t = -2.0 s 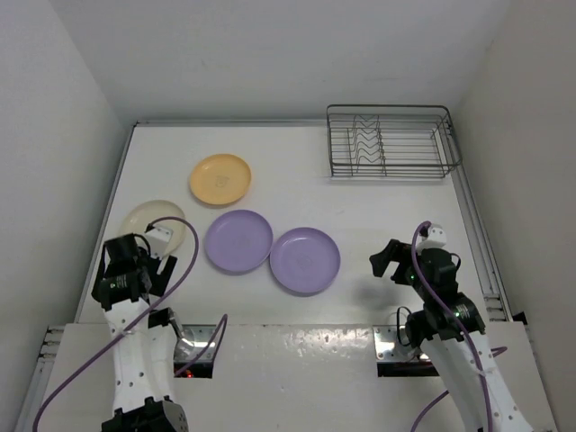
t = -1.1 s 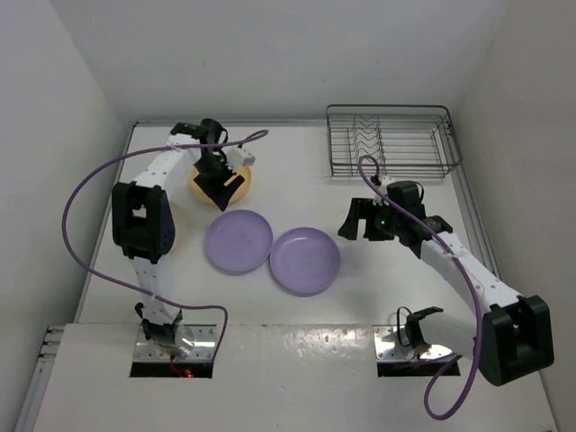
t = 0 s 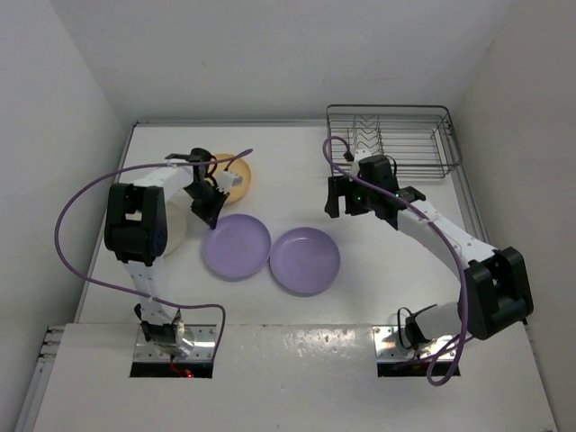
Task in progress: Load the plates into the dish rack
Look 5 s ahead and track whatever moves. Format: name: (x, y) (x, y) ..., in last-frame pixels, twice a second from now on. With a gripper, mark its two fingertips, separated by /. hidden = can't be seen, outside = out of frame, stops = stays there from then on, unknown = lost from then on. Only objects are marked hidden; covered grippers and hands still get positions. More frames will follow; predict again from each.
purple plate: (237, 247) (253, 193) (272, 178) (270, 178) (285, 170) (305, 146) (348, 91) (371, 89) (366, 98) (369, 116) (369, 115)
robot's left gripper: (214, 225)/(214, 225) (240, 149)/(240, 149) (256, 144)/(256, 144) (254, 145)/(254, 145) (268, 138)/(268, 138) (262, 123)/(275, 147) (236, 133)/(251, 153) (240, 149)/(253, 169) stops
robot's right gripper: (327, 208)/(352, 203) (311, 174)/(327, 161) (294, 146)/(300, 136) (305, 140)/(314, 127) (301, 148)/(307, 139) (319, 124)/(320, 123) (358, 77)/(359, 76) (388, 74)/(388, 73) (383, 82)/(384, 81) (379, 101)/(384, 90) (373, 106)/(394, 88)

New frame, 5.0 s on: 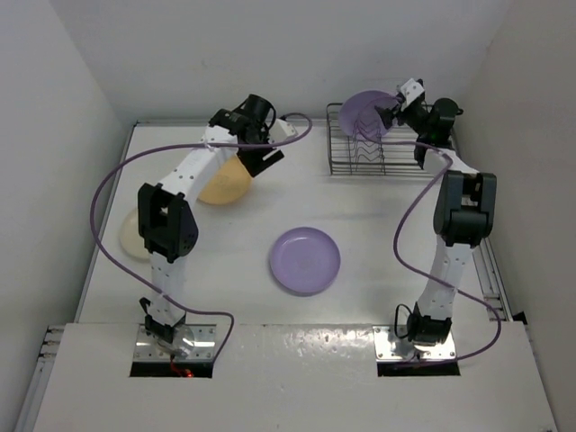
purple plate: (305, 260) (305, 260) (305, 260) (309, 241) (344, 101) (361, 99) (370, 116) stops
robot's left gripper: (242, 152)/(255, 172) (193, 164)/(213, 176) (194, 165)/(215, 177) (187, 171)/(208, 183) (182, 167)/(203, 178) (180, 164)/(200, 176) (180, 166)/(199, 178) (181, 167)/(201, 179) (191, 171)/(211, 182) (188, 173)/(207, 180) (173, 155)/(195, 160)
robot's right gripper: (376, 105)/(395, 87) (312, 191)/(328, 175) (326, 248)/(333, 243) (327, 209)/(327, 209) (369, 56)/(369, 56) (374, 81)/(374, 81) (382, 92)/(382, 92) (379, 102)/(385, 90) (372, 100)/(391, 81) (353, 128)/(374, 107) (349, 146)/(368, 125)

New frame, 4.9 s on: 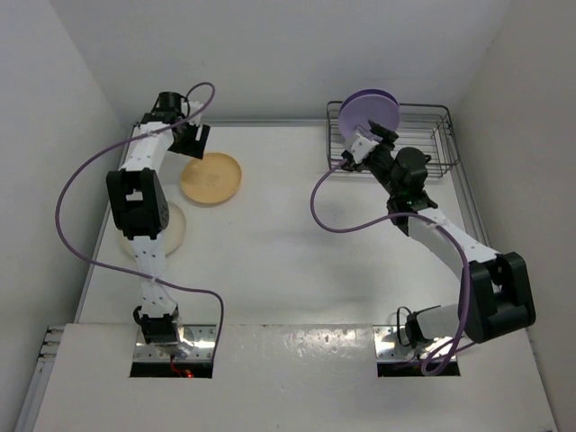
orange plate: (211, 178) (201, 169) (210, 178) (213, 180) (212, 180) (220, 180) (265, 157) (273, 175) (282, 166) (318, 116) (363, 98)
robot's left gripper: (178, 152)/(200, 158) (185, 175)/(185, 175) (215, 122)/(215, 122) (190, 103)/(212, 120) (179, 163)/(200, 169) (191, 174)/(191, 174) (252, 127)/(252, 127) (261, 144)/(261, 145) (266, 147)/(266, 147) (225, 115)/(245, 140) (127, 170)/(157, 177)
robot's right gripper: (349, 142)/(368, 122) (355, 145)/(374, 127) (381, 161)/(402, 156) (356, 159)/(379, 145) (332, 183)/(351, 164) (331, 185)/(350, 164) (305, 137)/(319, 118) (297, 148)/(301, 140) (295, 158)/(295, 157) (328, 101)/(329, 99) (369, 95)/(370, 93)

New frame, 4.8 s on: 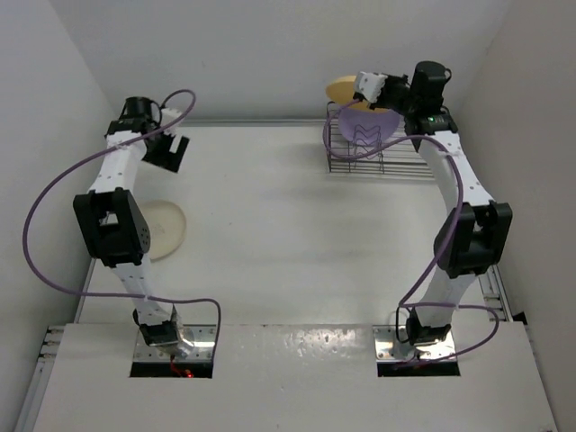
purple plate: (369, 113) (371, 112) (371, 110) (370, 108) (370, 108) (370, 108) (370, 108) (377, 119) (373, 132) (356, 135) (356, 134)
purple plate: (369, 120) (371, 118) (371, 115) (370, 112) (370, 112) (370, 112) (370, 113) (377, 124) (373, 137) (356, 142) (356, 140)
orange plate: (361, 95) (366, 106) (370, 116) (371, 122) (370, 121) (370, 120) (370, 119) (376, 130) (371, 144) (356, 149) (356, 147)
wire dish rack: (391, 139) (392, 138) (393, 136) (392, 133) (392, 133) (392, 133) (392, 134) (396, 143) (392, 156) (379, 162) (379, 161)
robot's left gripper: (149, 159)/(177, 169) (112, 182)/(143, 187) (112, 187)/(142, 193) (112, 189)/(141, 195) (112, 189)/(142, 195) (116, 190)/(146, 196) (119, 191)/(148, 197) (119, 191)/(148, 197) (121, 193)/(149, 199) (117, 196)/(146, 202) (119, 218)/(142, 221)
robot's right gripper: (370, 79)/(371, 77) (372, 103)/(372, 101) (375, 99)/(376, 98) (375, 114)/(376, 110) (370, 126)/(382, 104) (370, 114)/(384, 91) (364, 158)/(370, 147) (366, 161)/(366, 161) (360, 185)/(360, 185) (354, 201)/(354, 187) (360, 192)/(363, 173)

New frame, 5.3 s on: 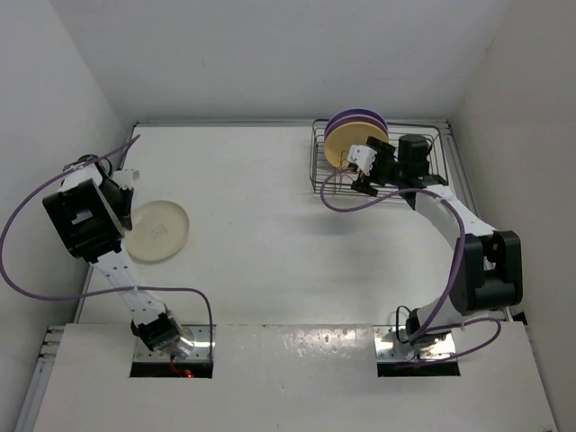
cream plate: (156, 231) (242, 166) (271, 183) (275, 184) (291, 169) (342, 145) (357, 142) (354, 138) (354, 135) (354, 140) (355, 142)
robot's left gripper: (130, 227)/(130, 227) (216, 144)/(216, 144) (249, 158)/(249, 158) (253, 158)/(253, 158) (239, 144)/(256, 167) (208, 140)/(231, 158) (207, 142)/(230, 160) (202, 144)/(225, 161) (198, 144)/(222, 160) stops
robot's right gripper: (355, 180)/(366, 152) (303, 150)/(315, 131) (289, 168)/(299, 156) (290, 168)/(294, 161) (306, 142)/(307, 142) (362, 118)/(362, 117) (363, 125)/(363, 124) (359, 116)/(359, 116) (359, 115)/(359, 115) (353, 135)/(353, 134) (353, 138)/(357, 121)

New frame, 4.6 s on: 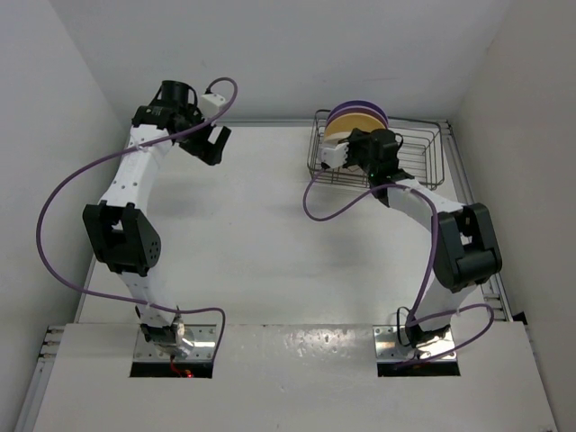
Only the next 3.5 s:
robot's left gripper: (194, 144)/(218, 159) (194, 144)/(218, 159) (195, 153)/(218, 168) (194, 156)/(217, 170) (187, 156)/(212, 170) (187, 156)/(211, 170) (177, 167)/(203, 179) (177, 179)/(204, 190)
robot's right gripper: (354, 131)/(354, 131) (352, 136)/(359, 115) (411, 146)/(416, 147) (441, 191)/(441, 191) (443, 183)/(443, 183) (445, 173)/(445, 173) (441, 187)/(464, 209) (427, 202)/(450, 225)

